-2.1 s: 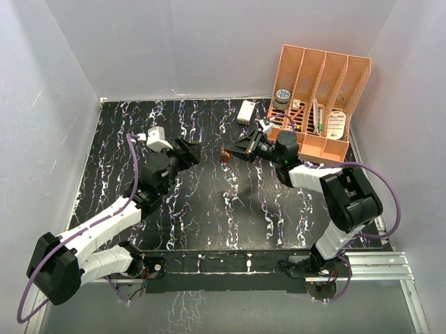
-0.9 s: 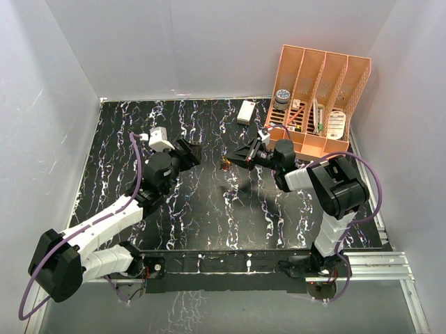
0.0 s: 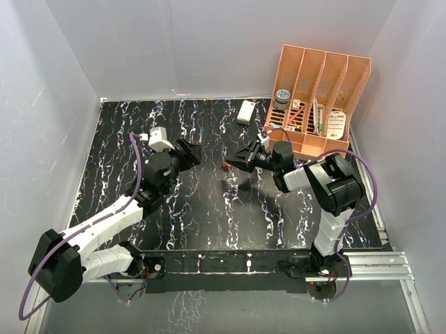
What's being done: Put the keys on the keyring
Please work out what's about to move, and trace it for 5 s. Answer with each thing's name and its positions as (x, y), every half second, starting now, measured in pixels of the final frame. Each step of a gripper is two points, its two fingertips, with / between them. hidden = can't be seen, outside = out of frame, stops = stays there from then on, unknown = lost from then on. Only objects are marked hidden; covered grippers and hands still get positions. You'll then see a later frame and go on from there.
orange keyring with keys: (226, 166) (231, 172) stops
robot's right gripper: (225, 157)/(226, 159) (228, 158)/(231, 163) (231, 154)/(238, 157) (239, 159)/(247, 161) (245, 159)/(255, 160) (239, 171)/(247, 171) (235, 170)/(242, 171) (235, 172)/(241, 172) (234, 171)/(240, 172) (237, 176)/(243, 176) (236, 176)/(240, 176)

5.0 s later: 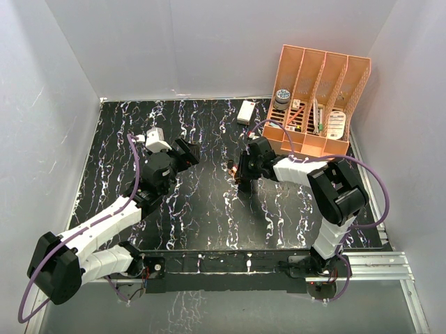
orange keyring with keys: (234, 172) (233, 171) (237, 162) (240, 156) (232, 158) (216, 166) (215, 166) (217, 167) stops
robot's left gripper: (180, 151)/(198, 144) (180, 151)/(198, 144) (180, 151)/(198, 144) (180, 151)/(198, 145) (182, 151)/(201, 145) (186, 152)/(204, 147) (201, 158)/(215, 156) (214, 160)/(225, 162) (218, 161)/(227, 164) (220, 163)/(225, 165) (221, 163)/(222, 163)
robot's right gripper: (236, 176)/(240, 176) (237, 175)/(239, 175) (243, 168)/(245, 168) (251, 157)/(252, 157) (239, 155)/(240, 154) (229, 165)/(230, 164) (230, 165)/(232, 164) (230, 161)/(231, 160) (228, 157)/(230, 156) stops

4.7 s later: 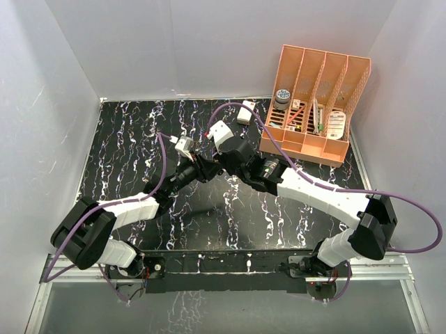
orange keyring with keys: (219, 166) (219, 166) (217, 164) (216, 159) (217, 160) (218, 160) (219, 160) (220, 157) (221, 154) (222, 145) (225, 138)
robot's left gripper: (221, 163)/(223, 164) (220, 164)/(221, 164) (216, 163)/(217, 163) (217, 158)/(218, 158) (221, 160)/(222, 160) (221, 160)/(222, 159) (222, 160)/(222, 160) (222, 160)/(222, 160) (221, 159)/(221, 159) (211, 161)/(220, 157) (196, 159)/(208, 153)
robot's right gripper: (226, 157)/(227, 156) (225, 159)/(227, 158) (224, 156)/(233, 151) (221, 156)/(229, 152) (220, 152)/(227, 149) (221, 153)/(226, 150) (220, 154)/(224, 151) (221, 153)/(223, 152) (221, 154)/(222, 153) (226, 143)/(228, 142) (228, 136)/(230, 135)

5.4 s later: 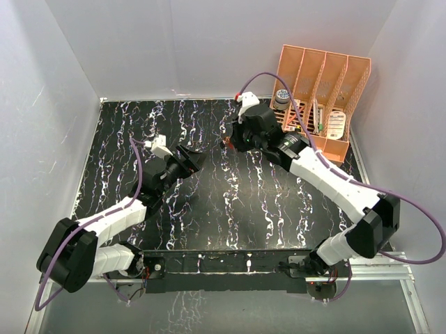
orange keyring with keys: (226, 143) (222, 159) (220, 159) (218, 159) (219, 161) (220, 161) (220, 160) (220, 159) (220, 157) (220, 151) (221, 149)
robot's left gripper: (196, 160)/(207, 154) (206, 159)/(216, 156) (213, 162)/(222, 162) (216, 160)/(219, 160) (218, 159)/(218, 159) (217, 159)/(218, 159) (217, 160)/(218, 160) (218, 160)/(218, 160) (217, 155)/(217, 155) (216, 148)/(216, 147) (217, 148)/(217, 147)
robot's right gripper: (231, 140)/(232, 139) (225, 153)/(226, 153) (222, 155)/(223, 154) (220, 155)/(221, 154) (218, 157)/(222, 155) (219, 156)/(225, 154) (223, 153)/(230, 149) (226, 158)/(233, 154) (236, 162)/(245, 156) (234, 153)/(242, 148) (236, 150)/(243, 145)

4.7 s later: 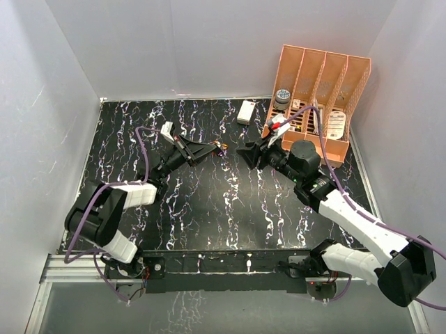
orange keyring with keys: (220, 148) (221, 149) (221, 149) (220, 148) (221, 146) (226, 143) (233, 141) (242, 144) (242, 156) (240, 159) (232, 161)
robot's left gripper: (216, 146)/(216, 146) (217, 148)/(217, 147) (217, 148)/(217, 147) (218, 148)/(217, 147) (217, 148)/(217, 147) (219, 155)/(215, 143) (208, 154)/(204, 143) (193, 151)/(192, 140) (191, 154)/(192, 143) stops
robot's right gripper: (238, 149)/(245, 143) (233, 153)/(239, 147) (229, 152)/(234, 148) (226, 146)/(230, 143) (225, 146)/(226, 145) (230, 141)/(231, 140) (239, 138)/(240, 137) (245, 137)/(246, 137) (243, 152)/(244, 151) (243, 154)/(244, 154) (240, 155)/(241, 154)

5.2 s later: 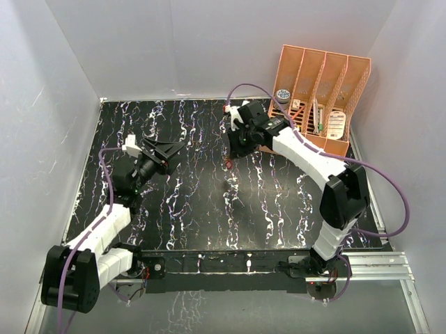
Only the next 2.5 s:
orange keyring with keys: (229, 162) (204, 188) (205, 183) (208, 178) (211, 178) (212, 178)
robot's left gripper: (183, 155)/(184, 143) (174, 157)/(173, 143) (173, 159)/(173, 145) (174, 159)/(173, 145) (175, 161)/(177, 143) (172, 161)/(178, 144)
robot's right gripper: (230, 158)/(232, 157) (207, 179)/(208, 179) (211, 173)/(212, 172) (217, 169)/(221, 168) (236, 152)/(252, 151) (256, 128)/(279, 136)

